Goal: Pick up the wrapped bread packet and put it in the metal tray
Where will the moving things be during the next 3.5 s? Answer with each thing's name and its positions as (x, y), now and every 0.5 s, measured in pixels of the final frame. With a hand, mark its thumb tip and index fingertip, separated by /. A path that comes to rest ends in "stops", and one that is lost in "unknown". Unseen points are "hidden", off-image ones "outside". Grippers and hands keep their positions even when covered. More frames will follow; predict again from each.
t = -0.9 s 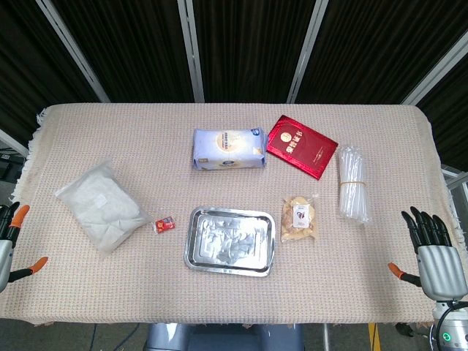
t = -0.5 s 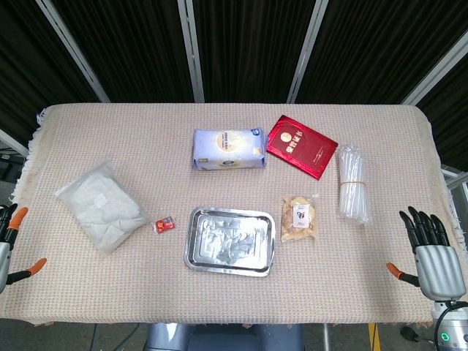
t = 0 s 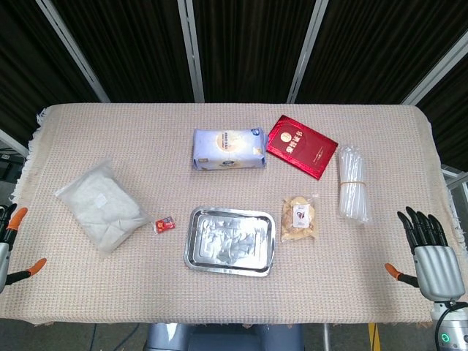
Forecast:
wrapped bread packet: (299, 218) (299, 218) (299, 218) (299, 218) (299, 218) (300, 222) (267, 235) (247, 243)
right robot hand: (386, 265)/(398, 212) (358, 257)/(358, 203) (328, 248)/(318, 197) (306, 241)/(289, 195) (303, 238)/(285, 195) (302, 235)/(293, 208) (271, 247)/(258, 217) (252, 254)/(238, 223)

